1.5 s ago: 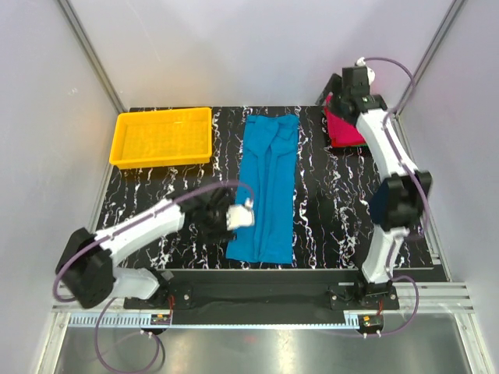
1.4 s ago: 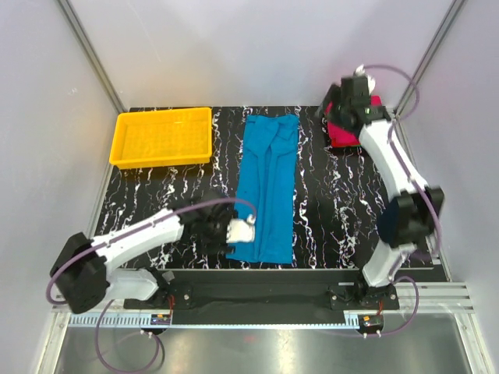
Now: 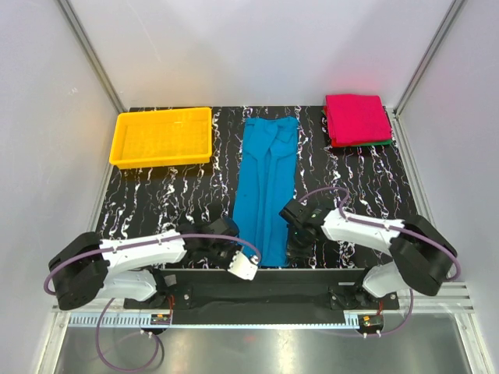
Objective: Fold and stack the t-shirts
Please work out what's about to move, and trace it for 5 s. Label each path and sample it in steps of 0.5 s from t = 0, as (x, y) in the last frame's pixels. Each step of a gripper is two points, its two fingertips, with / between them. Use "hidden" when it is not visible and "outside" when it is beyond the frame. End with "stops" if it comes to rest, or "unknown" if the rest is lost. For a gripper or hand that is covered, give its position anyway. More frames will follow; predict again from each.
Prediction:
blue t-shirt: (265, 193) (266, 185) (267, 177) (268, 169) (268, 169) (268, 169) (268, 169) (268, 169) (268, 173) (268, 187) (270, 199)
robot's left gripper: (232, 259)/(232, 259) (235, 233)/(235, 233) (241, 182)/(241, 182) (244, 174)/(244, 180) (233, 144)/(240, 156) (239, 192)/(242, 205) (242, 204)/(242, 221) (241, 207)/(241, 215) (241, 210)/(241, 210) (236, 230)/(236, 230) (234, 209)/(234, 209)
robot's right gripper: (288, 263)/(288, 263) (292, 231)/(292, 231) (294, 182)/(294, 182) (290, 180)/(298, 183) (300, 172)/(304, 174) (279, 174)/(279, 174) (291, 185)/(297, 188) (287, 216)/(298, 221) (291, 215)/(291, 215) (295, 239)/(295, 239) (300, 223)/(300, 223)

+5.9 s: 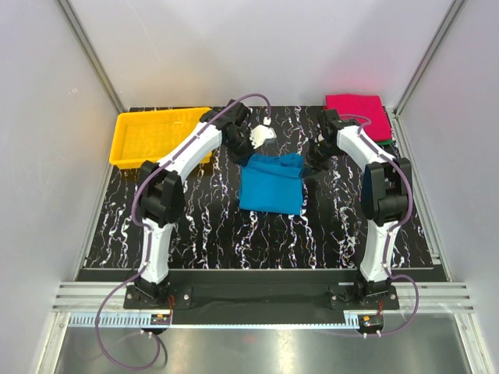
blue t-shirt: (271, 184) (272, 181) (272, 179) (274, 175) (279, 171) (281, 170) (288, 160) (306, 138) (322, 127) (337, 116) (353, 102)
robot's left gripper: (245, 164)/(245, 164) (238, 149)/(244, 159) (234, 158)/(240, 165) (248, 159)/(254, 165) (245, 151)/(256, 159) (235, 148)/(246, 158) (231, 152)/(242, 162) (221, 149)/(237, 164) (216, 146)/(233, 163) (213, 144)/(230, 162) (211, 145)/(228, 163)
robot's right gripper: (302, 177)/(302, 177) (297, 166)/(309, 173) (306, 167)/(308, 168) (291, 164)/(293, 165) (295, 154)/(310, 160) (298, 170)/(312, 175) (303, 167)/(303, 167) (322, 122)/(322, 122) (335, 109)/(335, 109) (352, 103)/(352, 103) (370, 88)/(370, 88)

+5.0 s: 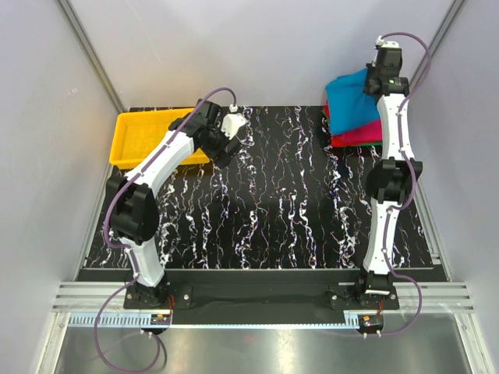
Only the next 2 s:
robot's left gripper: (211, 145)/(228, 163) (210, 146)/(227, 164) (209, 147)/(225, 165) (187, 156)/(205, 174) (160, 194)/(182, 209)
robot's right gripper: (370, 88)/(370, 88) (373, 104)/(376, 104) (389, 105)/(412, 112) (381, 120)/(405, 133) (347, 172)/(369, 184)

